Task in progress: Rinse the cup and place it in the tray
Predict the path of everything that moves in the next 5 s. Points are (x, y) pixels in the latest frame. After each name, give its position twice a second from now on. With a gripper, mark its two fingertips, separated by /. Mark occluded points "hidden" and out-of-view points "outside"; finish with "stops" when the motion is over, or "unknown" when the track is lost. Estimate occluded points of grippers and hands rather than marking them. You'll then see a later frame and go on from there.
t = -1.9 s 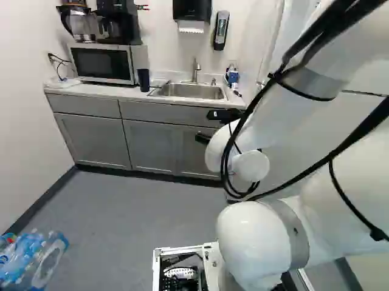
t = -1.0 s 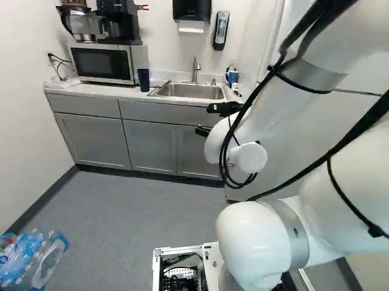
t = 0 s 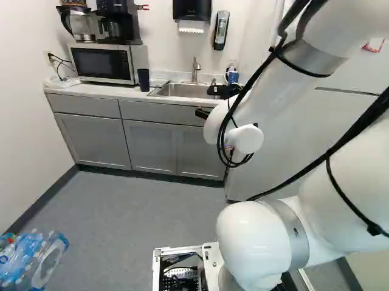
black two-finger gripper: (199, 108)/(233, 111) (200, 100)/(234, 103) (200, 92)/(234, 95) (200, 88)/(234, 91) (200, 83)/(234, 86) (199, 78)/(234, 81) (199, 73)/(234, 75) (199, 67)/(234, 70) (199, 63)/(234, 65) (199, 58)/(234, 60) (199, 54)/(234, 57)

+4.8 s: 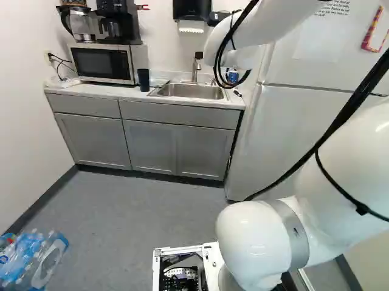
dark blue cup: (143, 80) (143, 80) (143, 80) (143, 81) (141, 83) (142, 85) (148, 87) (150, 90) (149, 92) stops
metal faucet handle: (195, 62) (195, 62) (195, 62) (195, 62) (196, 62) (201, 63) (211, 64) (215, 65) (218, 65) stops

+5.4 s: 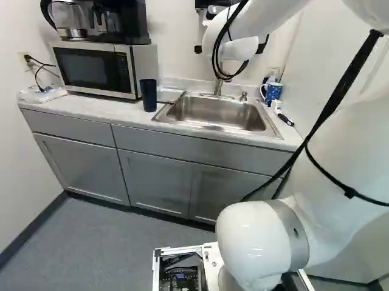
black two-finger gripper: (198, 52)/(232, 54) (197, 57)/(227, 59) (196, 62)/(224, 64) (196, 65)/(222, 67) (197, 64)/(222, 66) (198, 62)/(222, 64) (198, 60)/(222, 62) (200, 61)/(227, 63) (205, 62)/(233, 64) (209, 64)/(239, 66) (213, 70)/(243, 72)

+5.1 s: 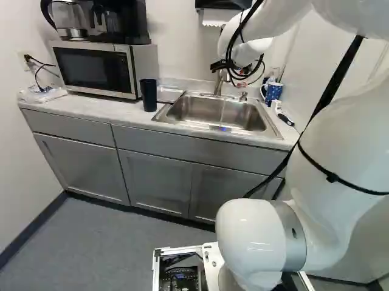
black two-finger gripper: (213, 72)/(244, 73) (218, 89)/(249, 90) (216, 91)/(248, 92) (215, 94)/(247, 94) (208, 94)/(239, 94) (197, 93)/(228, 93) (187, 94)/(218, 92) (176, 94)/(207, 92) (166, 94)/(196, 92) (157, 98)/(187, 95) (148, 103)/(179, 99)

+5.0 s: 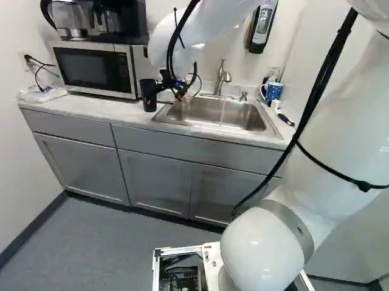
black two-finger gripper: (148, 103)/(179, 99) (145, 105)/(174, 101) (143, 103)/(173, 101) (141, 101)/(171, 101) (140, 99)/(170, 100) (139, 98)/(169, 100) (138, 97)/(168, 99) (137, 96)/(167, 99) (137, 96)/(167, 98) (138, 95)/(165, 97) (142, 94)/(162, 97)

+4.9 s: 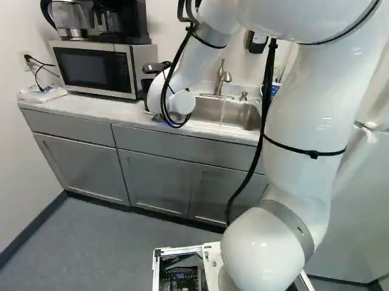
dark blue cup: (150, 95) (153, 94) (155, 90) (162, 83) (173, 79) (183, 80) (193, 82) (203, 85) hidden hidden hidden
black two-finger gripper: (141, 95)/(163, 97) (144, 94)/(160, 96) (146, 89)/(163, 91) (154, 83)/(170, 85) (164, 80)/(181, 82) (175, 80)/(191, 82) (185, 82)/(201, 84) (194, 85)/(211, 87) (202, 90)/(219, 92) (208, 95)/(225, 96) (215, 99)/(230, 101)

